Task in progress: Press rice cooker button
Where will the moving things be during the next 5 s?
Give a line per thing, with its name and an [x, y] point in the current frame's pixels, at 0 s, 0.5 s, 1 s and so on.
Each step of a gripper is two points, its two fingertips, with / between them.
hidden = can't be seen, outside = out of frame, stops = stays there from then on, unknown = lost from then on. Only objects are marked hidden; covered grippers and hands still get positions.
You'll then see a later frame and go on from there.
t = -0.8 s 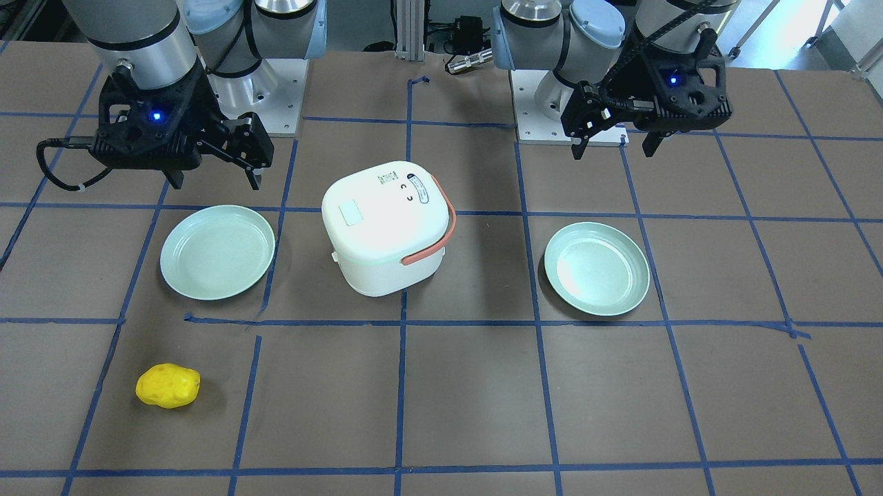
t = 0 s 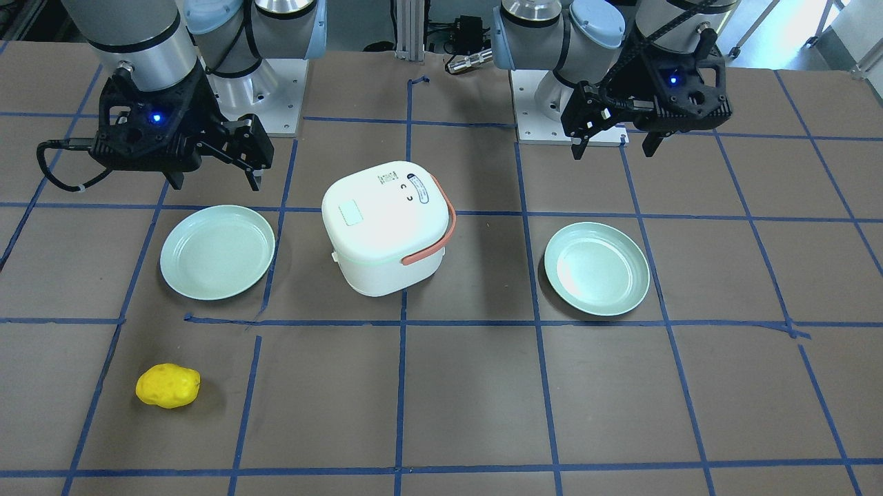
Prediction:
robot's right gripper: [254, 186]/[182, 184] [253, 185]/[182, 182] [257, 181]/[188, 178] [260, 182]/[227, 183] [279, 186]/[279, 186] [321, 199]/[321, 199] [338, 208]/[338, 208] [345, 212]/[345, 212] stops

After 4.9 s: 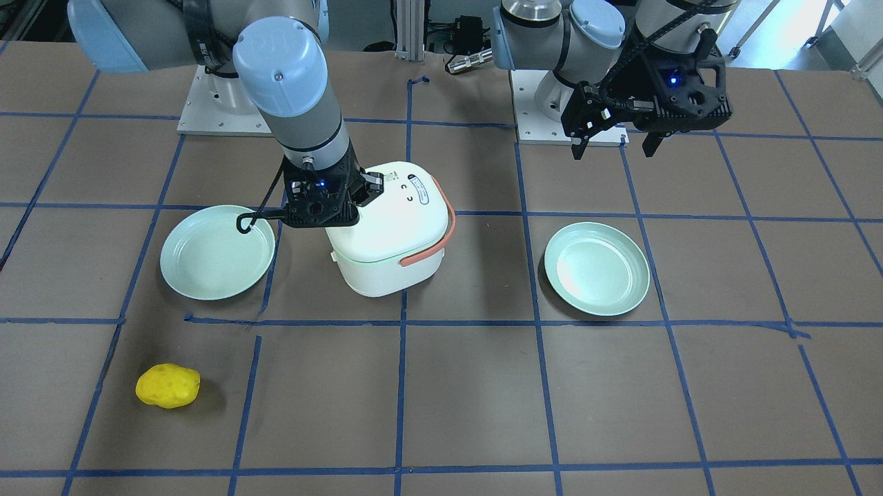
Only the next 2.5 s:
robot's right gripper: [347, 213]/[347, 213] [345, 185]/[340, 185] [340, 176]/[280, 171] [267, 199]/[194, 190] [240, 202]/[163, 192] [223, 206]/[148, 195]

